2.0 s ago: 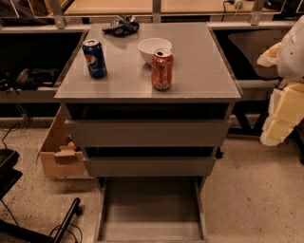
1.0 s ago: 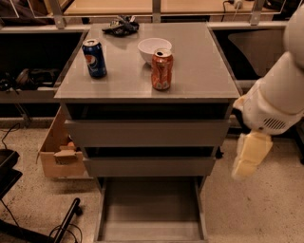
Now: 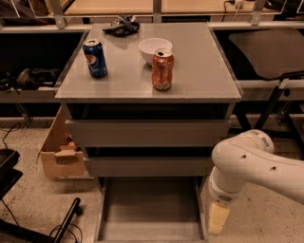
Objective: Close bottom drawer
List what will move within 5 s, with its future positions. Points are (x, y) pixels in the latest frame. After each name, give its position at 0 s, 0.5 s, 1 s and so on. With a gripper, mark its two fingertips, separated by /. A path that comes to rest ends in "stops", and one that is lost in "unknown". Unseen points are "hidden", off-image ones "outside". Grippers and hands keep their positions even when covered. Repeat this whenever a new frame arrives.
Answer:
grey drawer: (151, 210) (151, 210) (151, 210) (151, 210) (151, 210) (151, 210) (151, 210) (151, 209) (151, 206) (151, 200) (151, 193)
white gripper with yellow fingers: (214, 234)/(211, 230) (205, 238)/(203, 235) (197, 241)/(195, 240) (191, 241)/(189, 241) outside outside outside outside outside (171, 241)/(169, 241) (168, 238)/(165, 234)

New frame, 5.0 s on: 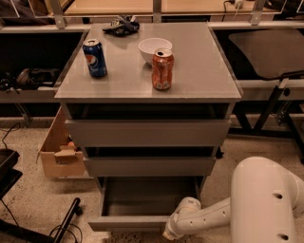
grey drawer: (151, 193) (151, 192) (151, 189) (151, 184) (151, 178) (151, 176) (151, 172) (150, 170) stops
white gripper with yellow fingers: (168, 238)/(165, 234) (167, 237)/(165, 233) (166, 233)/(163, 230) (167, 226)/(164, 223) (168, 225)/(165, 221) (169, 213)/(166, 210) (170, 208)/(167, 205) (169, 206)/(166, 202) (169, 205)/(166, 201) (167, 210)/(164, 206) (166, 212)/(163, 209)

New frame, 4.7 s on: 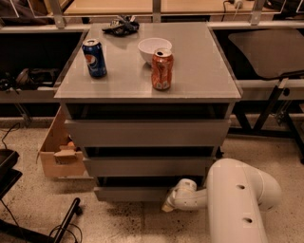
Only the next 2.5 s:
white gripper with yellow fingers: (166, 211)/(163, 208) (166, 213)/(163, 210) (166, 215)/(163, 212) (168, 218)/(164, 214) (172, 221)/(168, 218) (176, 225)/(172, 222)

